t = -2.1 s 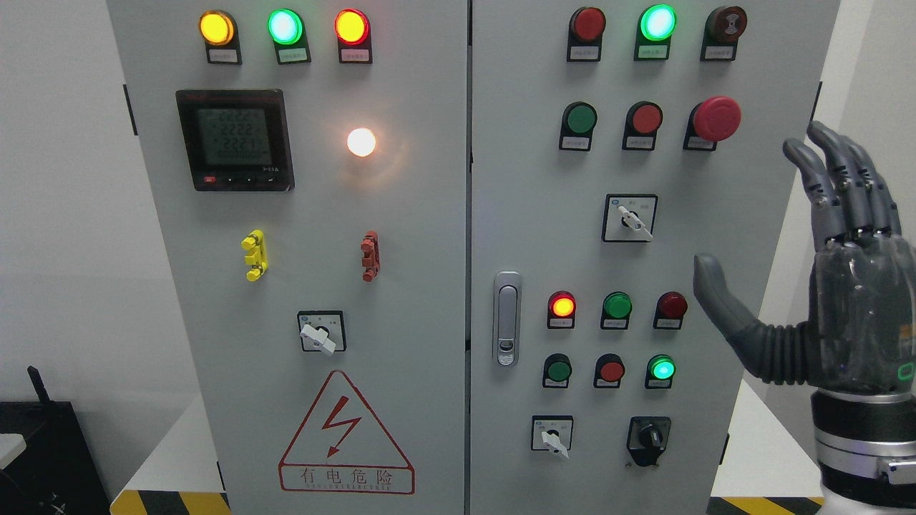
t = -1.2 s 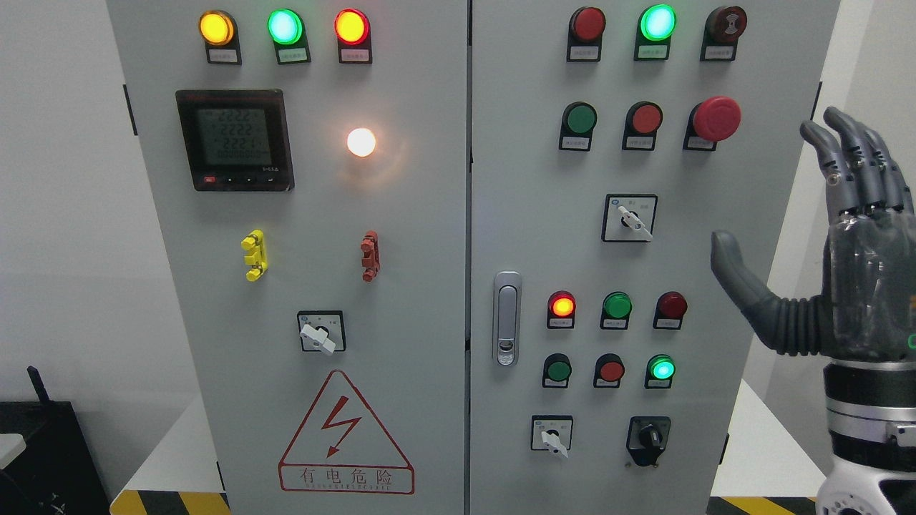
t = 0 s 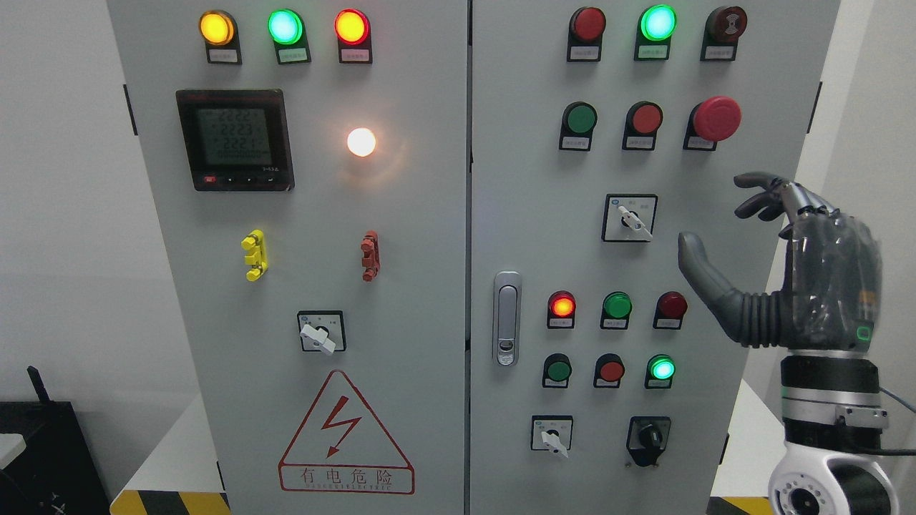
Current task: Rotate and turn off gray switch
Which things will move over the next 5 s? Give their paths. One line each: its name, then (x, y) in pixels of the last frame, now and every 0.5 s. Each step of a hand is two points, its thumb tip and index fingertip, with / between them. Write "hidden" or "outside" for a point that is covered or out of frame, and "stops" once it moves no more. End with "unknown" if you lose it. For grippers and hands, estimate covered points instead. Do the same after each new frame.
gray five-fingered robot hand: (687, 237)/(737, 180) (656, 245)/(706, 200) (631, 249)/(677, 217) (622, 246)/(666, 220) (617, 240)/(661, 220) (617, 235)/(661, 220) (609, 234)/(652, 224) (606, 229)/(648, 223) (608, 226)/(646, 222) stops

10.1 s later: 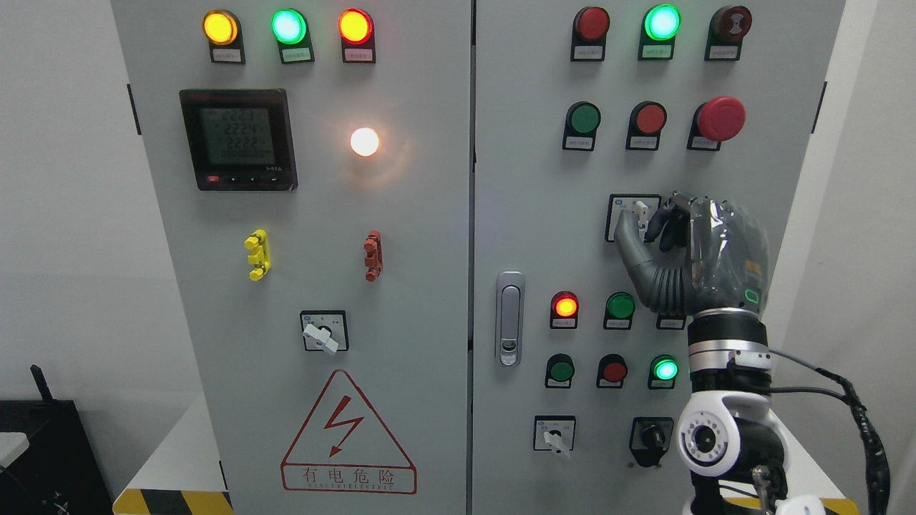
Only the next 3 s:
gray five-fingered robot hand: (627, 213)/(647, 237) (633, 212)/(655, 234) (642, 224)/(664, 232) (654, 255)/(676, 233) (665, 286)/(687, 235) (684, 303)/(739, 212) (695, 307)/(765, 205)

